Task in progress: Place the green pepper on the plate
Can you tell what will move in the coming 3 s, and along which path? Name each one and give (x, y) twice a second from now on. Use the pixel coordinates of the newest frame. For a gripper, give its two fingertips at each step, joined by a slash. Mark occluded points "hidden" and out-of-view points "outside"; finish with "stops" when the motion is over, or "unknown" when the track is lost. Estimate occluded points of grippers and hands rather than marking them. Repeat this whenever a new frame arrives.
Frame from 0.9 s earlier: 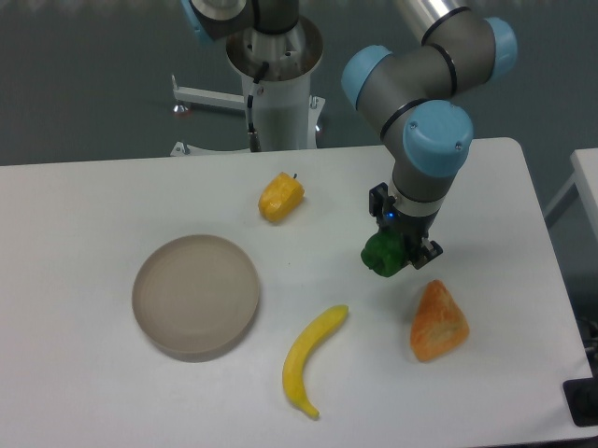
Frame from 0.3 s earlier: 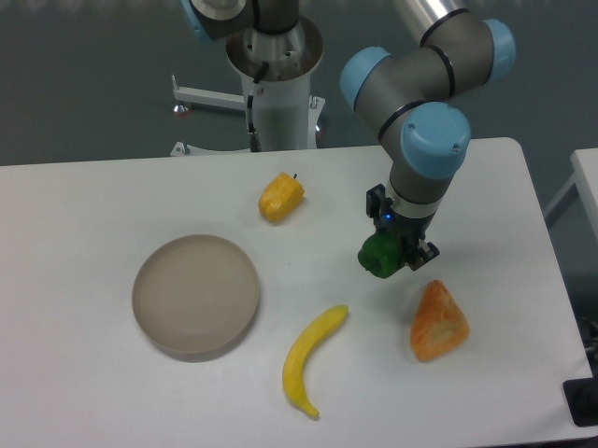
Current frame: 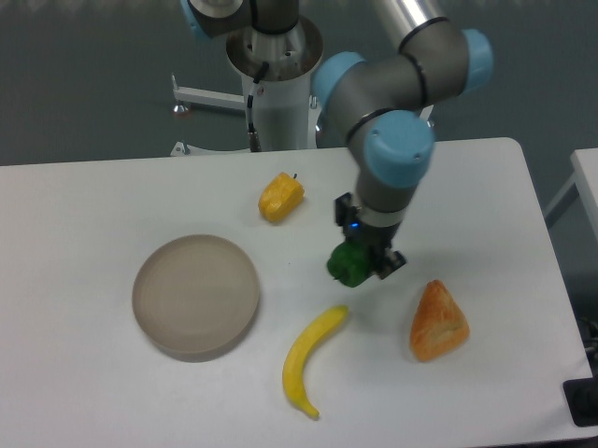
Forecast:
green pepper: (350, 263) (249, 278) (191, 281) (182, 284) (186, 277) stops
gripper: (371, 261)/(367, 256) (262, 279)/(258, 274) (201, 278)/(194, 271) (205, 297)/(173, 260) (268, 303)/(231, 268) (362, 286)/(329, 248) (398, 265)/(367, 225)

